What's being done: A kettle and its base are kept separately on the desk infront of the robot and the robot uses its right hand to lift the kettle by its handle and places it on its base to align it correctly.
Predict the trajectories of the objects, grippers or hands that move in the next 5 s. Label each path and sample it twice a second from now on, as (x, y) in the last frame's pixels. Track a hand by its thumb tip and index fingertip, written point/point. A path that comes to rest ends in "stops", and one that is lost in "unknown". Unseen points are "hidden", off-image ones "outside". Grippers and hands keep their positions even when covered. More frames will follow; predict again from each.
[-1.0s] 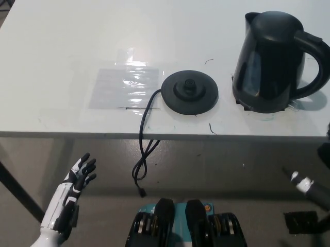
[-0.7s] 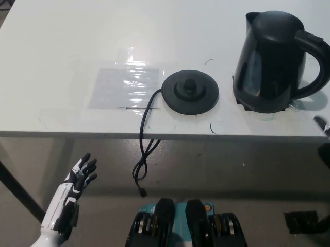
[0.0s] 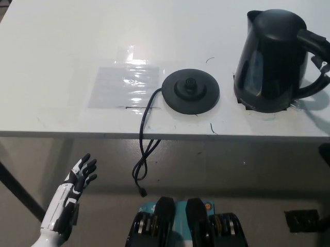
black electric kettle: (277, 61) (273, 60) (275, 60) (283, 62) (298, 64) (300, 51) (287, 22) (248, 14) (207, 28) (194, 44) (194, 50)
left robot hand: (83, 177)/(89, 155) (84, 178)/(88, 155) (81, 178)/(88, 154) (79, 176)/(86, 154) (76, 176)/(85, 153) stops
right robot hand: (312, 58)/(329, 29) (298, 57)/(329, 28) (293, 73)/(327, 45) (305, 63)/(329, 44) outside outside outside (294, 2)/(303, 0) (249, 11)/(263, 1) (229, 22)/(245, 2) (227, 27)/(240, 8)

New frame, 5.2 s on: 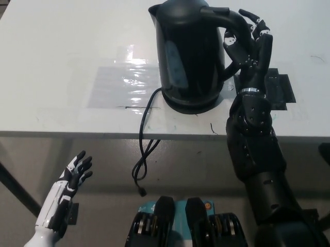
black electric kettle: (196, 51) (197, 50) (197, 51) (197, 53) (199, 56) (201, 61) (197, 59) stops
left robot hand: (76, 174)/(84, 152) (74, 171)/(85, 148) (75, 169)/(84, 147) (74, 168)/(84, 145) (74, 167)/(83, 144) (74, 165)/(82, 142) (74, 165)/(82, 142) (73, 164)/(82, 141) (72, 164)/(80, 140) (70, 164)/(80, 140) (64, 164)/(79, 140)
right robot hand: (229, 28)/(240, 11) (231, 30)/(242, 13) (231, 34)/(243, 22) (233, 37)/(245, 27) (237, 44)/(248, 33) (238, 52)/(249, 36) (222, 52)/(254, 17) (220, 51)/(249, 12) (254, 42)/(293, 1) (285, 72)/(327, 35) (293, 135)/(329, 105)

